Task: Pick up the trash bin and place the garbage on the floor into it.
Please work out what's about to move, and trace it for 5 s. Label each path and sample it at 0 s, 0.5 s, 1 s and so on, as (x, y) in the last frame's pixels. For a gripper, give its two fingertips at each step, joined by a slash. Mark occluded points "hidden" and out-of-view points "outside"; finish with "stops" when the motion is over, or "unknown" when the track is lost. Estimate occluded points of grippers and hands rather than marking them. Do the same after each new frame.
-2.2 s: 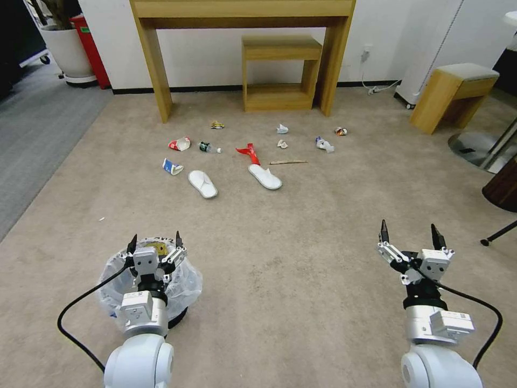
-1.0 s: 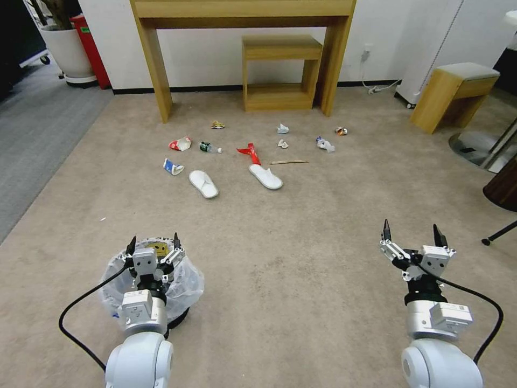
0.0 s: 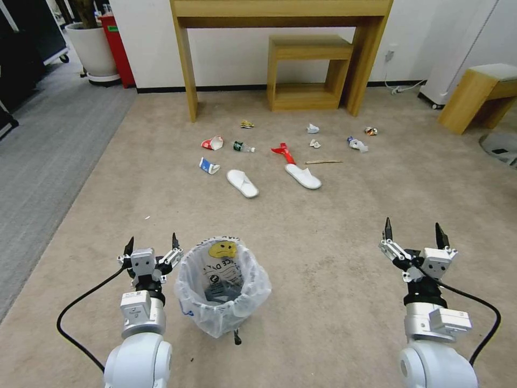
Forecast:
robot's left gripper: (134, 241)/(176, 236) (136, 248)/(177, 243) (137, 260)/(179, 252) (151, 287)/(188, 280) (158, 288)/(193, 283) (176, 284)/(207, 278) (182, 280)/(205, 275) (187, 285)/(197, 283) (193, 285)/(194, 285) (187, 281)/(187, 281) (171, 276)/(171, 276)
robot's right gripper: (437, 226)/(388, 220) (444, 222)/(394, 215) (441, 223)/(392, 218) (446, 226)/(396, 220) (447, 231)/(398, 224) (453, 234)/(403, 226) (452, 235)/(402, 226) (450, 234)/(401, 226) (449, 234)/(400, 226) (444, 234)/(396, 227) (436, 233)/(390, 227)

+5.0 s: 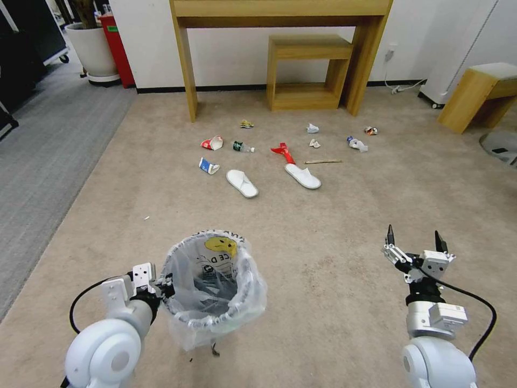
trash bin with plastic liner: (213, 289) (217, 306) (210, 302) (208, 300) stops
white slipper: (242, 183) (242, 183) (242, 183) (242, 185) (242, 193) (242, 202) (241, 220) (240, 236) (239, 253) (238, 263) (243, 263)
robot's left gripper: (171, 276)/(171, 276) (174, 289)/(174, 289) (167, 286)/(168, 286) (166, 284)/(166, 284) stops
robot's right gripper: (436, 233)/(390, 227) (440, 234)/(394, 226) (450, 234)/(402, 224) (446, 234)/(398, 226) (444, 234)/(396, 226) (443, 233)/(395, 225) stops

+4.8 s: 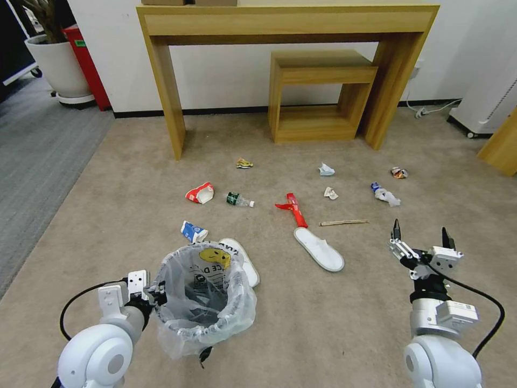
white slipper: (238, 263) (251, 263) (259, 265) (263, 270) (268, 275) (270, 280) (270, 286) (270, 288) (271, 295) stops
robot's right gripper: (444, 230)/(397, 222) (441, 230)/(394, 223) (440, 230)/(394, 223) (441, 229)/(395, 221) (439, 228)/(393, 221) (436, 228)/(391, 221) (426, 224)/(383, 218) (427, 224)/(383, 218) (420, 224)/(378, 219) (375, 244)/(341, 238) (341, 281)/(312, 275)

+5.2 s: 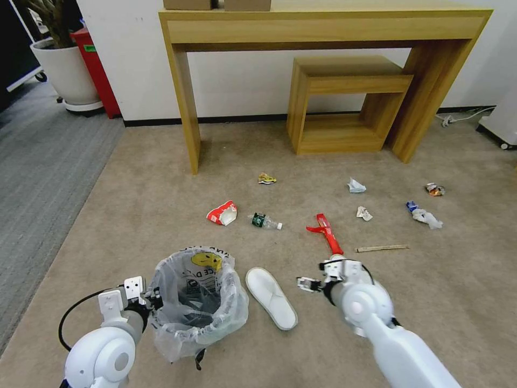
trash bin with plastic liner: (199, 303) (197, 303) (195, 303) (197, 300) (198, 299) (199, 298) (196, 299) (201, 300) (206, 301) stops
white slipper: (271, 298) (271, 298) (271, 298) (271, 298) (272, 298) (272, 298) (274, 280) (245, 252) (215, 224) (186, 223) (166, 258)
robot's right gripper: (325, 282)/(297, 278) (303, 290)/(276, 292) (286, 276)/(262, 282) (283, 283)/(263, 289) (275, 285)/(266, 288) (271, 287)/(270, 288) (270, 285)/(270, 285) (279, 215)/(279, 215) (241, 195)/(241, 195) (194, 223)/(194, 223) (170, 256)/(170, 256)

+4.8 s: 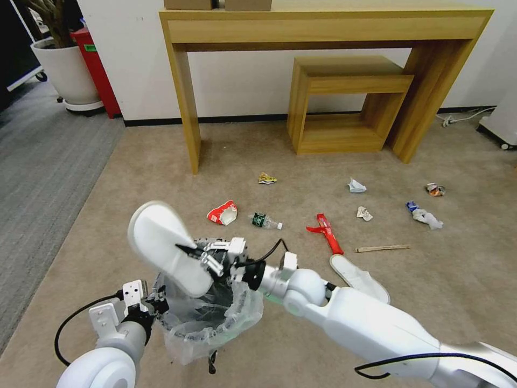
trash bin with plastic liner: (208, 300) (205, 301) (205, 301) (203, 300) (201, 303) (195, 309) (186, 320) (190, 321) (194, 317) stops
white slipper: (169, 248) (161, 273) (177, 278) (197, 287) (195, 290) (191, 296) (182, 307) (185, 307) (190, 304) stops
robot's left gripper: (164, 289)/(164, 288) (160, 289)/(160, 289) (159, 288)/(160, 288) (159, 289)/(159, 289) (158, 289)/(158, 289) (155, 294)/(155, 294) (142, 309)/(142, 309) (148, 307)/(149, 307) (154, 303)/(154, 303) stops
robot's right gripper: (179, 246)/(179, 246) (167, 269)/(167, 269) (181, 261)/(172, 281) (197, 229)/(178, 263) (276, 160)/(247, 172) (365, 157)/(332, 159) (405, 173)/(368, 171) (412, 198)/(374, 195) (413, 207)/(376, 204) (414, 215)/(377, 212) (414, 216)/(377, 212)

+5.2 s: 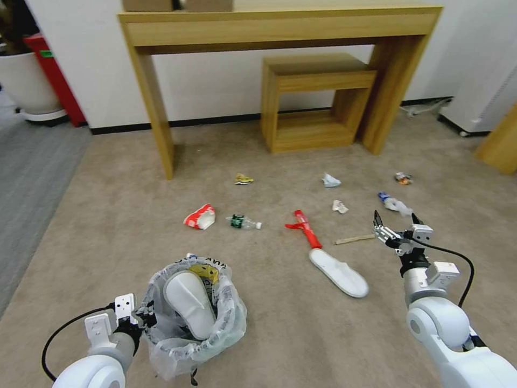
robot's right gripper: (413, 216)/(376, 212) (409, 217)/(372, 214) (406, 218)/(370, 215) (404, 218)/(368, 215) (401, 219)/(366, 216) (394, 235)/(360, 231) (391, 284)/(358, 280) (377, 295)/(348, 298) (375, 297)/(347, 302) (357, 298)/(331, 304) (348, 299)/(332, 304)

